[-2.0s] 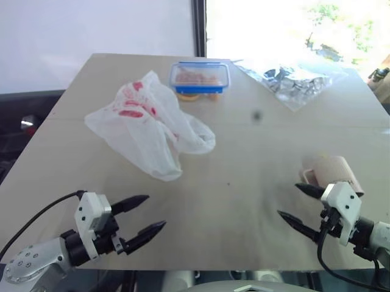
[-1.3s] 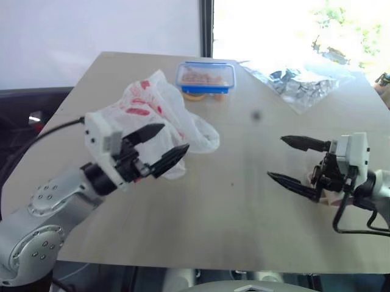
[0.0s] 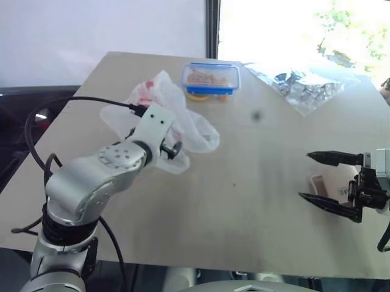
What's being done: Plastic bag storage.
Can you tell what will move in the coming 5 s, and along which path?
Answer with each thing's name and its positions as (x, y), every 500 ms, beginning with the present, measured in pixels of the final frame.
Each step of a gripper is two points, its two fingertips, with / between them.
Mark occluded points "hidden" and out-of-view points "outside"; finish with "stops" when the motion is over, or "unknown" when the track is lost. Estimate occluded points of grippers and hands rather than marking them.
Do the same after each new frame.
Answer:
white plastic bag with red print: (160, 122) (168, 116) (178, 110) (187, 113) (189, 113) (188, 114) (188, 116) (190, 116) (186, 112) (186, 126) (166, 146)
beige mug: (341, 186) (342, 186) (344, 187) (360, 188) (367, 188) (367, 188) (366, 189) (367, 190) (295, 151) (227, 132) (206, 133)
left gripper: (152, 129)/(181, 143) (160, 112)/(171, 119) (164, 91)/(167, 93) (176, 97)/(179, 99) (179, 98)/(181, 100) (181, 100)/(183, 102) (184, 103)/(185, 105) (185, 103)/(187, 105) (175, 93)/(177, 95) (179, 123)/(181, 125) (186, 143)/(188, 145)
right gripper: (307, 155)/(298, 193) (313, 161)/(299, 191) (321, 172)/(301, 192) (324, 179)/(308, 192) (333, 185)/(324, 192) (335, 185)/(324, 195) (340, 187)/(327, 199) (343, 187)/(336, 193) (274, 156)/(272, 159) (214, 143)/(212, 148) (194, 148)/(195, 152)

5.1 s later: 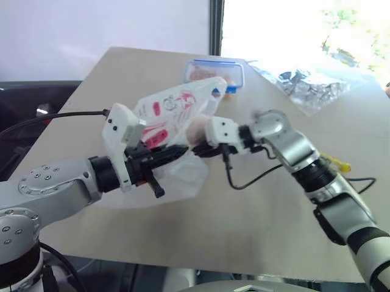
white plastic bag with red print: (163, 149) (186, 141) (213, 133) (209, 131) (196, 129) (184, 127) (186, 123) (180, 122) (180, 126) (186, 135) (183, 130)
beige mug: (204, 133) (231, 136) (260, 140) hidden hidden hidden hidden hidden hidden hidden hidden
yellow lollipop: (338, 163) hidden hidden hidden hidden hidden (341, 163) (328, 155) (282, 141) (213, 123) (210, 125)
left gripper: (187, 145)/(189, 148) (191, 133)/(193, 135) (203, 134)/(205, 136) (203, 132)/(205, 134) (205, 134)/(206, 136) (206, 136)/(208, 138) (220, 120)/(222, 122) (222, 121)/(224, 123) (220, 127)/(222, 129) (217, 141)/(219, 143) (216, 138)/(218, 140)
right gripper: (193, 148)/(193, 153) (227, 154)/(225, 159) (250, 157)/(247, 163) (246, 146)/(243, 156) (234, 131)/(231, 149) (222, 116)/(219, 141) (315, 120)/(299, 136) (328, 147)/(320, 155) (276, 135)/(274, 138) (208, 115)/(207, 119) (212, 123)/(212, 126)

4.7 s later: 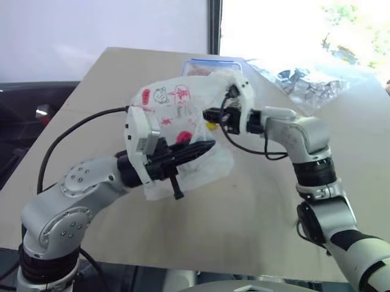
white plastic bag with red print: (185, 134) (182, 127) (181, 127) (179, 127) (173, 124) (185, 106) (212, 55) (221, 68) (231, 80) (252, 79) (268, 82)
beige mug: hidden hidden hidden hidden hidden hidden (207, 91) (217, 95) (226, 99) (235, 102) (232, 102)
yellow lollipop: (208, 121) (211, 127) hidden hidden (207, 147) (211, 147) (214, 144) (215, 143) (215, 141) (219, 141) (214, 141)
left gripper: (214, 141)/(216, 142) (217, 136)/(219, 138) (214, 143)/(216, 145) (212, 150)/(214, 152) (205, 161)/(207, 163) (171, 106)/(174, 109) (137, 0)/(140, 0) (159, 17)/(162, 18) (181, 35)/(184, 36) (196, 44)/(198, 47) (199, 46)/(201, 48)
right gripper: (203, 111)/(203, 116) (218, 130)/(218, 133) (226, 105)/(220, 114) (235, 79)/(223, 94) (219, 58)/(212, 66) (242, 24)/(239, 29) (317, 0)/(314, 0) (289, 45)/(283, 52) (261, 91)/(252, 103) (302, 69)/(285, 80) (257, 101)/(249, 120)

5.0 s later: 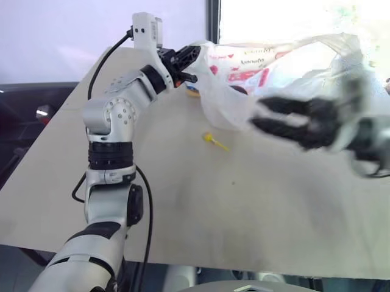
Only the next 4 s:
white plastic bag with red print: (268, 82) (269, 82) (269, 80) (267, 85) (264, 89) (260, 91) (260, 82) (271, 63) (269, 99)
beige mug: (232, 102) (232, 102) (232, 102) (233, 102) (234, 103) (233, 103) (235, 102) (241, 105) hidden
yellow lollipop: (214, 141) (212, 140) (225, 122) (248, 101) (261, 97) (265, 99) (264, 99) hidden hidden
left gripper: (199, 46)/(201, 48) (198, 44)/(200, 46) (196, 48)/(198, 50) (203, 56)/(206, 58) (206, 60)/(209, 62) (205, 61)/(207, 63) (200, 36)/(202, 39) (198, 5)/(201, 6) (200, 72)/(206, 76)
right gripper: (257, 101)/(249, 120) (225, 126)/(220, 136) (229, 122)/(226, 127) (253, 97)/(250, 102) (286, 58)/(273, 74) (318, 53)/(301, 72) (337, 55)/(332, 59) (372, 7)/(370, 9) (350, 96)/(338, 103)

